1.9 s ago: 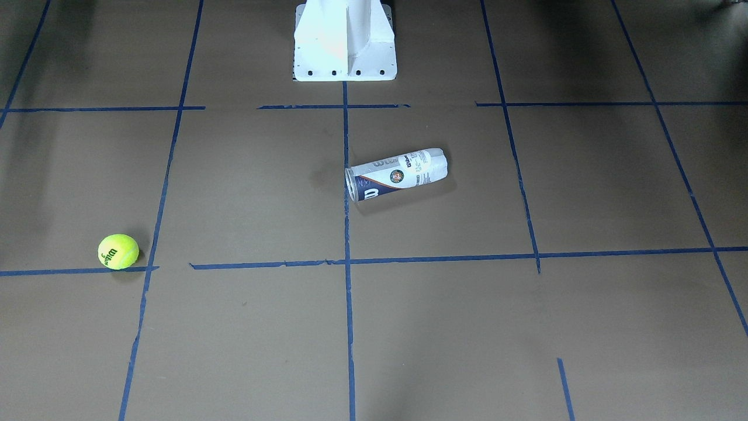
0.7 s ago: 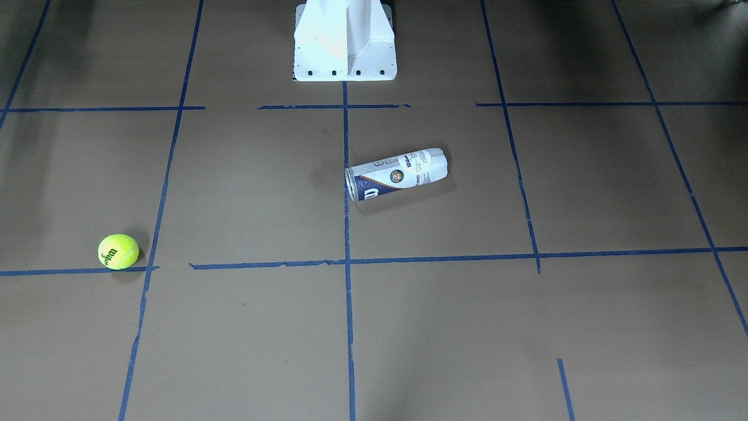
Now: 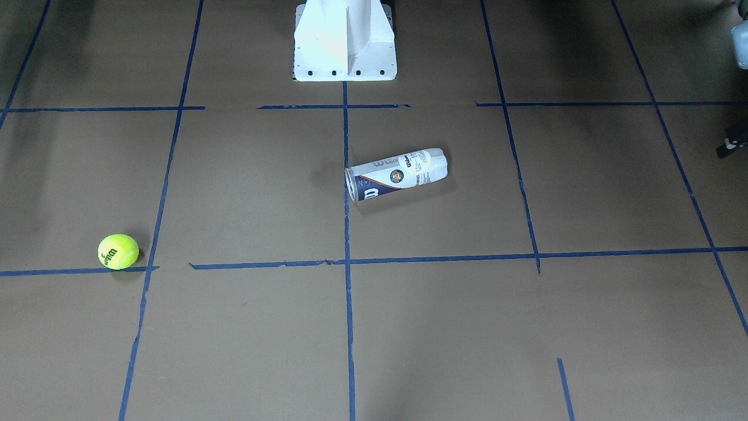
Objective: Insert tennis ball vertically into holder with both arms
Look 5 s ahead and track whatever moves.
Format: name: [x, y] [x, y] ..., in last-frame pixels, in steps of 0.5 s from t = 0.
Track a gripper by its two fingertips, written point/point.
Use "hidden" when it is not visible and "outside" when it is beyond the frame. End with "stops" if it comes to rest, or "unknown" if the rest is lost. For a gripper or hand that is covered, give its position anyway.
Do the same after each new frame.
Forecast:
robot's left gripper: outside/[726, 156] [665, 180]/[624, 158] [504, 183]/[472, 149] [414, 180]/[390, 144] [383, 189]/[368, 152] [368, 194]/[356, 159] [363, 189]/[354, 155] [365, 190]/[356, 157] [369, 195]/[358, 164] stops

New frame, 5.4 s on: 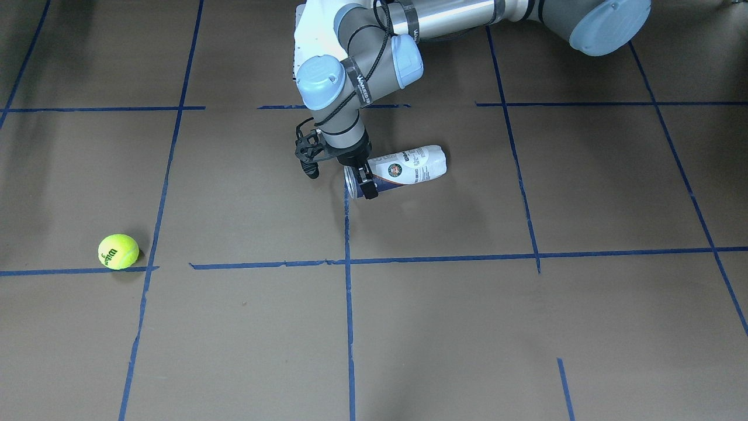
white and blue tennis ball can: [395, 171] [382, 173] [370, 175] [334, 172] [329, 172] [342, 174] stops
yellow tennis ball: [118, 251] [118, 251] [118, 251] [118, 251] [118, 251] [118, 251] [118, 251] [118, 251] [118, 251] [121, 253] [133, 259]
robot's left gripper: [372, 200]/[362, 172] [367, 197]/[359, 176] [347, 199]/[337, 178] [317, 199]/[300, 175] [319, 184]/[301, 156] [339, 190]/[322, 163] stops
robot's right gripper: outside outside outside outside outside [59, 208]/[4, 220] [104, 232]/[51, 241] [125, 245]/[75, 252] [141, 246]/[94, 252] [142, 251]/[99, 256] [151, 258]/[118, 263]

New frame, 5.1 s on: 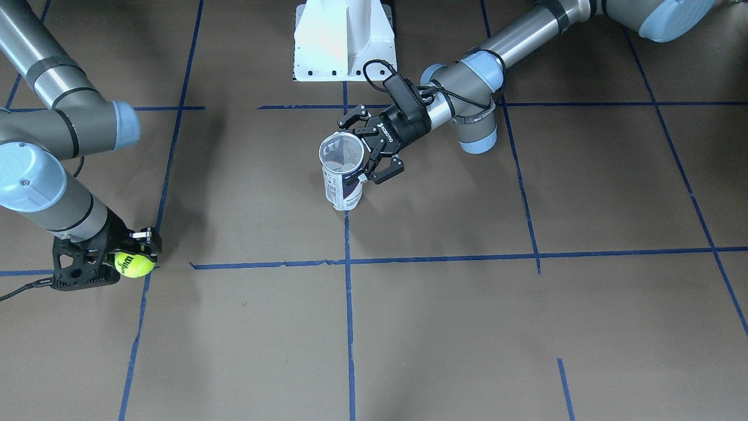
white and blue tennis ball can: [342, 171] [342, 169] [341, 167] [341, 166] [340, 165] [341, 165] [341, 165] [339, 162] [335, 157] stops
yellow tennis ball: [134, 260] [216, 205] [280, 162] [308, 144] [336, 127] [339, 150] [340, 176] [340, 186] stops
robot's left gripper: [340, 185]/[324, 158] [341, 183]/[324, 155] [339, 182]/[322, 152] [339, 180]/[321, 150] [338, 179]/[320, 149] [338, 179]/[321, 149] [339, 179]/[321, 148] [339, 177]/[320, 144] [334, 168]/[313, 131] [330, 163]/[309, 124] [330, 161]/[309, 122]
robot's right gripper: [156, 259]/[122, 264] [225, 230]/[190, 236] [315, 144]/[281, 153] [355, 121]/[322, 129] [358, 125]/[326, 133] [359, 127]/[314, 135] [326, 142]/[278, 148] [188, 202]/[137, 207] [105, 241]/[51, 245] [31, 277]/outside outside

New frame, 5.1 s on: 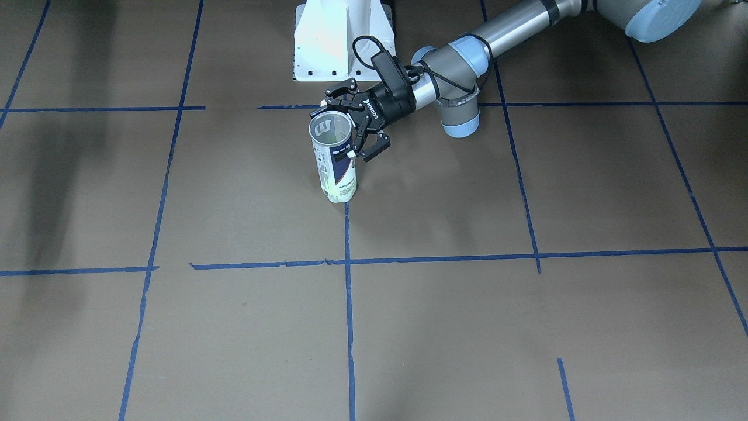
yellow tennis ball: hidden hidden hidden hidden hidden hidden hidden hidden [45, 292] [211, 187] [295, 135]
robot's right gripper: outside outside outside outside outside outside outside outside [59, 289]/[24, 296] [243, 166]/[210, 172] [336, 126]/[304, 133]

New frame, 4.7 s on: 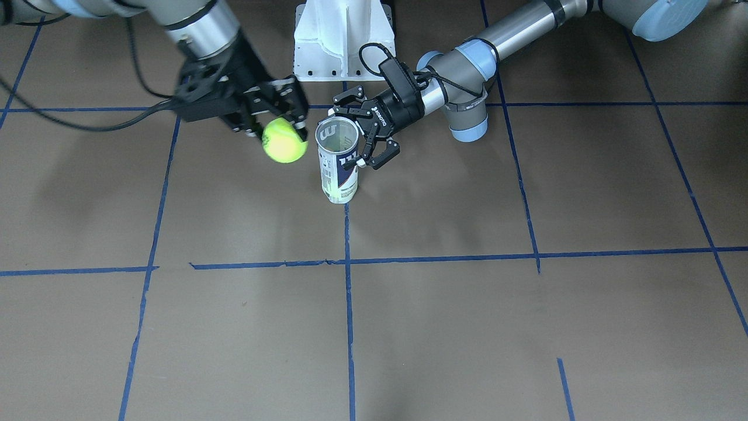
yellow tennis ball: [284, 140] [304, 131] [325, 122] [335, 139] [338, 161] stops
robot's left gripper: [340, 170]/[317, 131] [340, 169]/[317, 131] [340, 169]/[317, 131] [340, 169]/[317, 131] [349, 168]/[326, 129] [375, 152]/[351, 113] [409, 152]/[381, 113] [483, 221]/[440, 187] [598, 297]/[547, 273] [713, 311]/[655, 296] outside/[746, 266]
robot's right gripper: [302, 140]/[269, 146] [344, 124]/[311, 131] [351, 120]/[318, 127] [358, 113]/[311, 124] [348, 120]/[301, 131] [321, 142]/[273, 150] [267, 176]/[217, 181] [138, 235]/[81, 238] [4, 260]/outside outside outside

